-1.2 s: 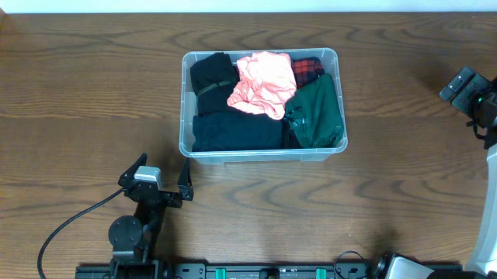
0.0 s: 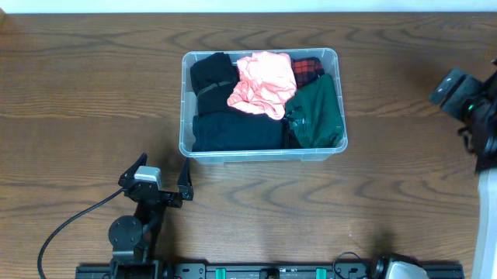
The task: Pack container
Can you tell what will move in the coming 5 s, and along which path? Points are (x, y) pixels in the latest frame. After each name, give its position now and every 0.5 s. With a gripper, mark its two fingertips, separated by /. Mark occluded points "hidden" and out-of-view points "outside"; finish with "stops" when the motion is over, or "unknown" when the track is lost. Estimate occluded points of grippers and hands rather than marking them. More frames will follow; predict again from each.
robot's right gripper: (445, 81)/(491, 106) (443, 116)/outside (395, 122)/(445, 125) (378, 145)/(423, 147) (371, 153)/(412, 157) stops

